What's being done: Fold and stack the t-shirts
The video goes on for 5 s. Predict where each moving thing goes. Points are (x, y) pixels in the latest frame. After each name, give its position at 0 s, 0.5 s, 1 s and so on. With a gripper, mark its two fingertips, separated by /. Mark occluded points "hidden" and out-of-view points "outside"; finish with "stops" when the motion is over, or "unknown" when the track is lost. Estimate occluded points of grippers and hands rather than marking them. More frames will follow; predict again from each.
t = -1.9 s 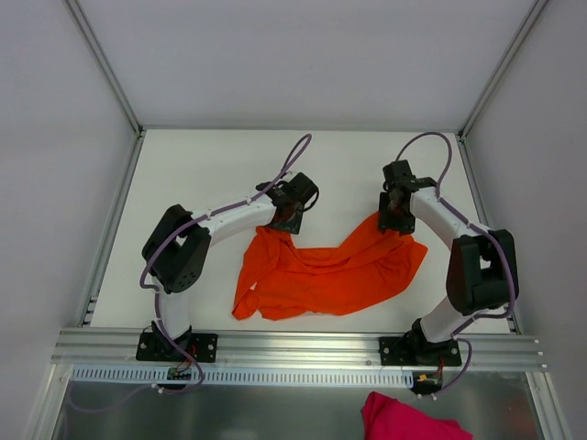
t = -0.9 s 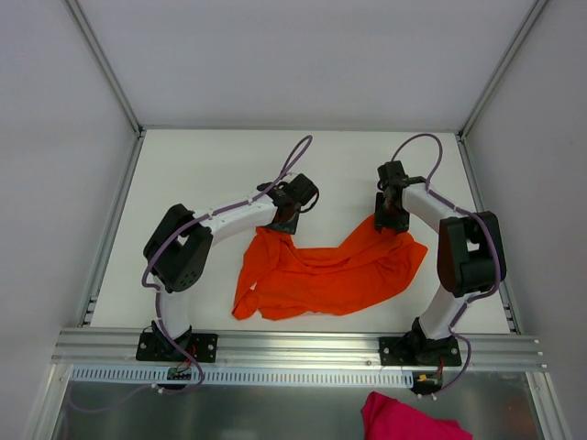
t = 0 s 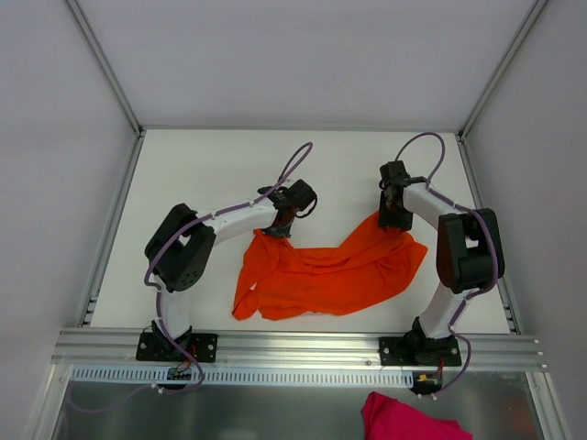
orange t-shirt: (327, 272) (327, 271) (327, 269) (327, 269) (327, 269) (327, 269) (327, 249) (323, 220) (332, 235) (347, 249) (350, 257)
left gripper: (271, 235)/(281, 237) (271, 235)/(278, 237) (270, 234)/(276, 236) (270, 234)/(276, 236) (270, 234)/(276, 236) (269, 235)/(275, 237) (270, 198)/(276, 199) (244, 163)/(248, 167) (258, 201)/(262, 200) (291, 264)/(296, 266) (313, 297)/(335, 274)
right gripper: (382, 227)/(407, 230) (390, 222)/(401, 224) (392, 219)/(400, 220) (393, 219)/(400, 220) (393, 218)/(400, 219) (390, 217)/(398, 218) (404, 185)/(410, 187) (444, 174)/(447, 179) (451, 183)/(454, 187) (450, 190)/(453, 195) (444, 195)/(447, 200)

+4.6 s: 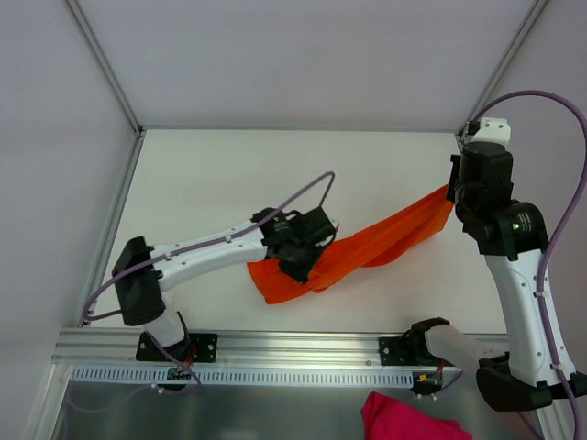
orange t-shirt: (350, 252) (350, 258) (347, 263) stops
left gripper: (299, 279)/(305, 281) (317, 302)/(343, 272) (307, 299)/(330, 269) (311, 298)/(333, 267) (315, 299)/(336, 267) (315, 301)/(336, 268) (317, 301)/(338, 269) (316, 301)/(338, 269) (314, 295)/(336, 263) (318, 289)/(340, 256) (314, 292)/(335, 261)
right gripper: (449, 192)/(452, 196) (442, 196)/(445, 201) (438, 198)/(441, 202) (437, 198)/(440, 203) (436, 198)/(439, 203) (434, 197)/(437, 202) (433, 196)/(435, 200) (432, 196)/(434, 200) (428, 198)/(432, 203) (423, 202)/(427, 207) (420, 206)/(423, 210)

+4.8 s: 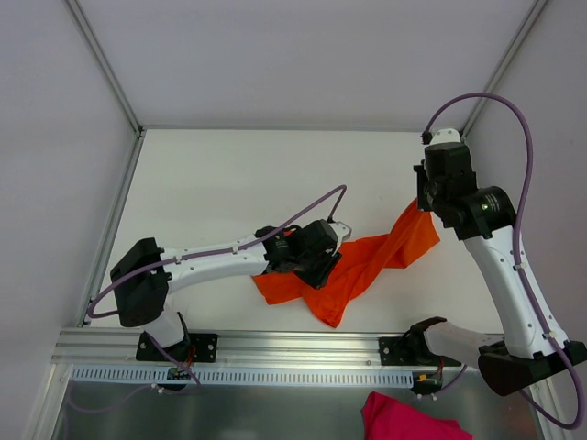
orange t-shirt: (345, 265) (345, 266) (345, 266) (340, 261) (330, 240) (326, 205) (329, 165) (351, 221) (352, 263) (341, 239) (327, 184)
left gripper: (318, 289)/(340, 256) (308, 296)/(329, 268) (305, 297)/(317, 281) (310, 265)/(316, 260) (294, 199)/(300, 196) (269, 147)/(275, 144) (264, 121)/(269, 116) (264, 172)/(268, 168) (282, 166)/(285, 161) (289, 134)/(293, 130) (273, 109)/(278, 105)
right gripper: (420, 204)/(424, 209) (419, 208)/(423, 212) (417, 210)/(422, 214) (416, 210)/(421, 214) (413, 187)/(418, 190) (420, 148)/(425, 151) (439, 119)/(442, 123) (533, 160)/(537, 163) (518, 178)/(522, 183) (434, 174)/(439, 178) (428, 129)/(432, 133)

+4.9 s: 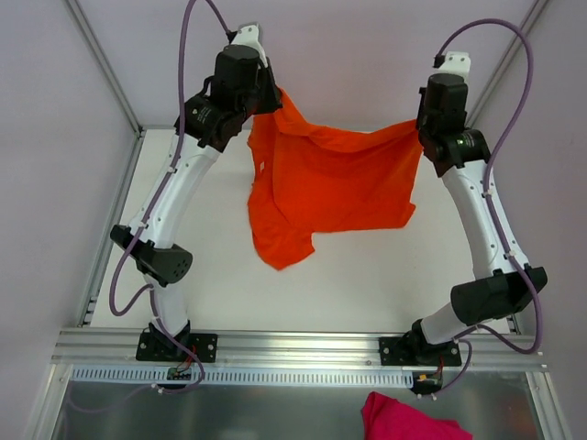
orange t-shirt: (326, 182) (338, 197) (357, 217) (360, 207) (340, 185) (326, 177) (348, 169) (359, 188) (351, 234) (341, 259) (332, 257)
left gripper: (276, 107)/(281, 104) (248, 123)/(252, 119) (237, 117)/(242, 114) (222, 113)/(228, 111) (221, 105)/(227, 103) (251, 96)/(257, 94) (274, 96)/(280, 94) (273, 113)/(279, 111) (259, 149)/(265, 148) (257, 187)/(262, 186) (266, 212)/(272, 209)
right gripper: (418, 126)/(422, 129) (511, 161)/(515, 165) (551, 186)/(555, 190) (536, 183)/(539, 188) (489, 154)/(493, 159) (448, 131)/(451, 135) (483, 131)/(486, 136) (503, 152)/(506, 156) (485, 188)/(488, 192) (459, 207)/(462, 212) (425, 201)/(429, 206)

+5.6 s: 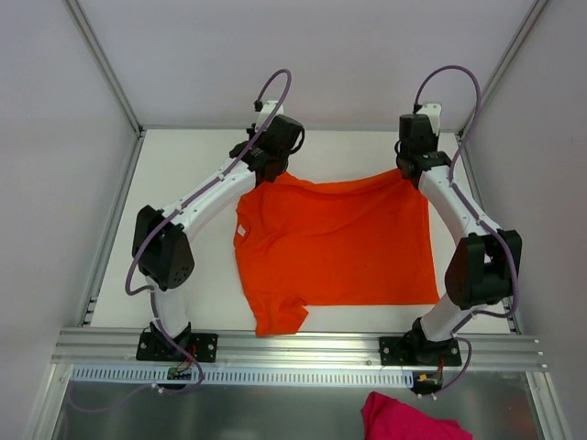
orange t-shirt: (332, 247) (334, 236) (336, 225) (338, 218) (338, 221) (341, 233) (341, 238) (341, 238) (338, 228) stops
left gripper: (271, 180)/(277, 178) (271, 169)/(278, 167) (272, 159)/(278, 157) (273, 154)/(279, 152) (273, 162)/(280, 160) (274, 187)/(281, 186) (266, 204)/(272, 203) (262, 203)/(268, 202) (257, 166)/(263, 166) (250, 172)/(257, 171) (245, 184)/(251, 183)
right gripper: (403, 173)/(408, 176) (407, 167)/(413, 170) (412, 161)/(418, 164) (416, 158)/(421, 161) (416, 163)/(422, 166) (426, 173)/(431, 175) (421, 180)/(428, 181) (420, 181)/(427, 182) (417, 171)/(424, 172) (419, 160)/(425, 162) (421, 169)/(427, 171)

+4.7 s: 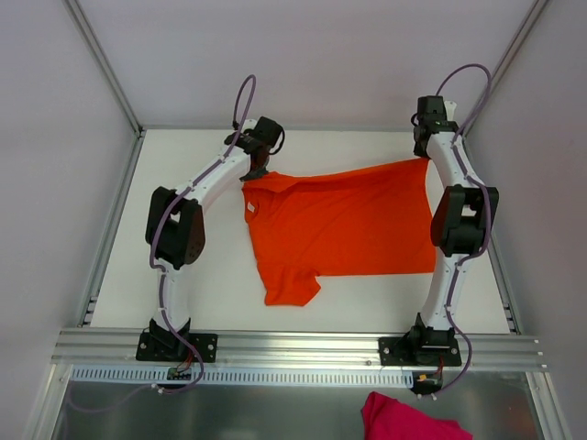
orange t-shirt: (339, 227) (339, 232) (341, 235) (341, 235) (341, 235) (341, 235) (341, 235) (341, 235) (341, 235) (336, 237) (326, 243)
left gripper: (248, 180)/(254, 179) (242, 188)/(249, 187) (251, 215)/(257, 214) (245, 214)/(263, 211) (239, 212)/(269, 207) (234, 205)/(273, 196) (232, 185)/(270, 174) (234, 171)/(269, 162) (241, 181)/(262, 176) (241, 188)/(248, 187) (227, 194)/(233, 193)
right gripper: (420, 156)/(427, 158) (421, 179)/(427, 180) (426, 173)/(433, 174) (420, 176)/(431, 179) (414, 180)/(429, 183) (408, 184)/(426, 187) (401, 192)/(422, 193) (392, 211)/(415, 209) (390, 204)/(413, 202) (383, 205)/(406, 203) (370, 210)/(392, 206)

